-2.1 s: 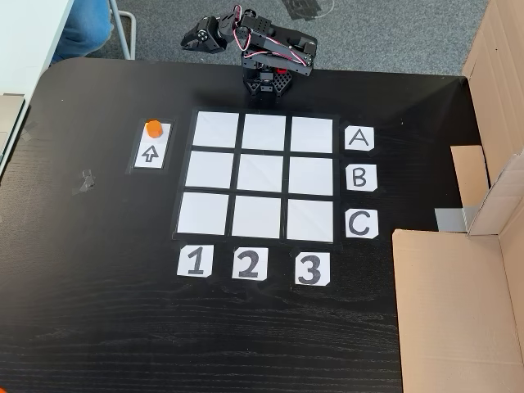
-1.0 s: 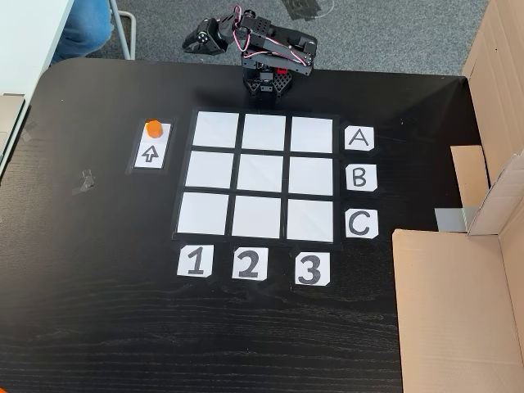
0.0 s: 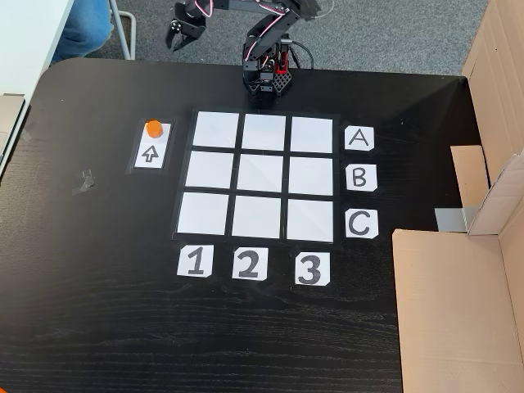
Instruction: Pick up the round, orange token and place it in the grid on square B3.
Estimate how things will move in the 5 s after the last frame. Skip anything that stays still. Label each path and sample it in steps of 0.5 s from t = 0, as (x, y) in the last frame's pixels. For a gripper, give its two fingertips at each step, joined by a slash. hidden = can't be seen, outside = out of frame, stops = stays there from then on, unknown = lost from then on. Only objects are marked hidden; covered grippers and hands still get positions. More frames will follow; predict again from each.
round orange token: (154, 129) (154, 129) (154, 129) (154, 129) (154, 129) (154, 129) (154, 129) (154, 129) (152, 125) (147, 115) (192, 120)
gripper: (173, 49)/(172, 49) (169, 53)/(140, 54) (158, 61)/(116, 73) (160, 79)/(122, 101) (159, 98)/(126, 126) (160, 110)/(130, 140) (161, 118)/(133, 149) (162, 122)/(135, 153) (163, 126)/(157, 133) (154, 117)/(147, 123) (195, 120)/(193, 126)

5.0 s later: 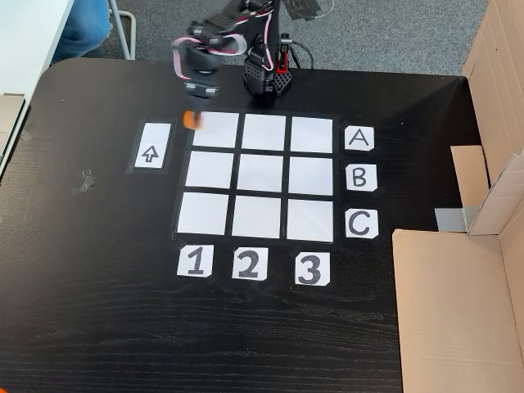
round orange token: (192, 120) (262, 130) (301, 151) (313, 168) (315, 169) (310, 169) stops
gripper: (195, 120)/(193, 126) (268, 127)/(272, 132) (300, 150)/(306, 156) (311, 166)/(317, 173) (316, 165)/(321, 172) (310, 164)/(315, 172) (304, 159)/(325, 191) (287, 146)/(306, 180) (227, 124)/(219, 132) (173, 54)/(172, 53) (177, 44)/(177, 44)

